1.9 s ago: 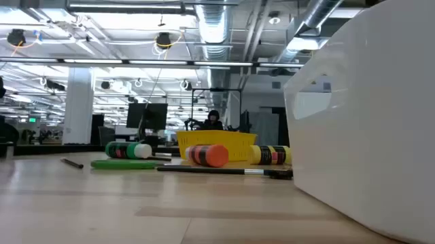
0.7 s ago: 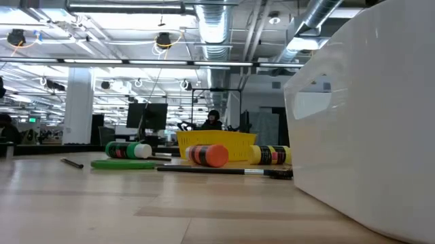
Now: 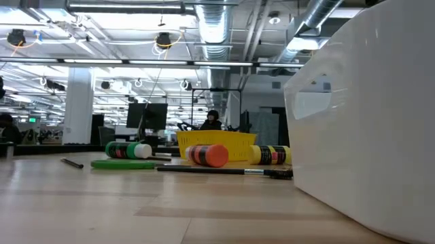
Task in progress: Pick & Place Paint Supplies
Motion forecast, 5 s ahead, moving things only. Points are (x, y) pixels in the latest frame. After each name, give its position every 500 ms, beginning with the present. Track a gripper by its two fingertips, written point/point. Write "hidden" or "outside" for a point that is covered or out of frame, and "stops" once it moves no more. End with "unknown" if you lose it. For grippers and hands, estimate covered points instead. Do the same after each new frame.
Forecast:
green paint bottle with white cap: (128, 150) (128, 150) (128, 150) (128, 150) (128, 150) (128, 150) (128, 150) (128, 150) (128, 150) (128, 150) (137, 140)
robot's left gripper: outside outside outside outside (154, 52)/(154, 49) (126, 100)/(105, 95) (126, 130)/(106, 134) (121, 145)/(101, 153) (118, 150)/(100, 158) (110, 154)/(102, 158) (123, 145)/(116, 148)

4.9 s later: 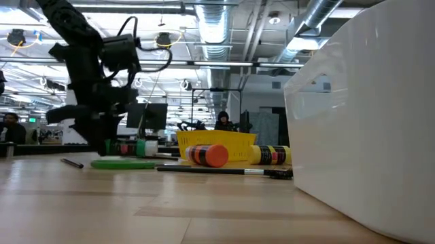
green paint bottle with white cap: (131, 148) (162, 107) (200, 30) hidden hidden hidden hidden hidden hidden (260, 18) (241, 59)
robot's left gripper: (116, 150)/(109, 153) (145, 113)/(138, 115) (192, 38)/(190, 39) outside outside outside outside outside (182, 31)/(181, 27) (146, 52)/(142, 41) (148, 45)/(145, 33)
robot's right gripper: outside outside outside outside outside outside outside outside outside (265, 6)/(265, 13) (231, 52)/(233, 57)

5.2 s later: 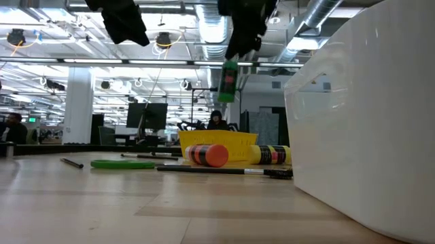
green paint bottle with white cap: (229, 77) (222, 100) (223, 115) (226, 126) (223, 135) stops
robot's right gripper: (226, 68)/(228, 71) (220, 90)/(221, 91) (222, 104)/(223, 105) (223, 113)/(225, 114) (219, 121)/(221, 122) (219, 122)/(221, 122) (219, 122)/(220, 122) (219, 122)/(221, 122) (220, 122)/(220, 122) (219, 121)/(221, 122) (217, 119)/(220, 119)

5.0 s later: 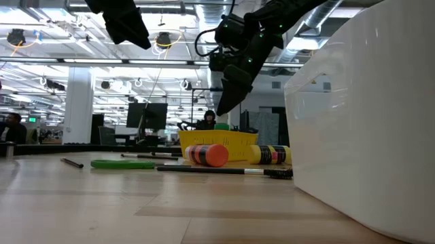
robot's right gripper: (217, 119)/(220, 119) (247, 83)/(247, 90) (294, 90)/(291, 99) (306, 116)/(293, 121) (303, 138)/(294, 141) (311, 153)/(301, 155) (303, 156)/(293, 157) (301, 156)/(293, 156) (301, 156)/(295, 157) (304, 157)/(300, 157) (309, 168)/(305, 168)

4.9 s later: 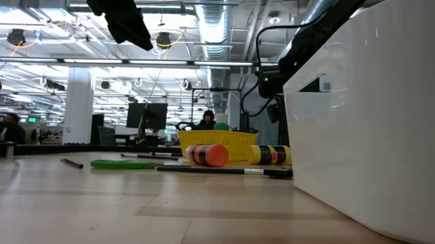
robot's left gripper: (152, 49)/(150, 40) (153, 47)/(151, 39) (153, 47)/(151, 39) (162, 40)/(161, 31) outside outside outside outside outside outside outside
robot's right gripper: (309, 168)/(305, 168) (305, 167)/(302, 168) (295, 159)/(296, 161) (271, 64)/(272, 74) outside outside outside outside outside outside outside

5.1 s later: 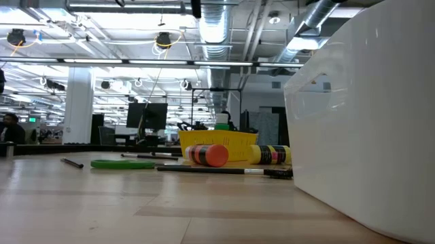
robot's left gripper: outside outside outside outside outside outside outside (184, 12)/(194, 9) outside outside outside

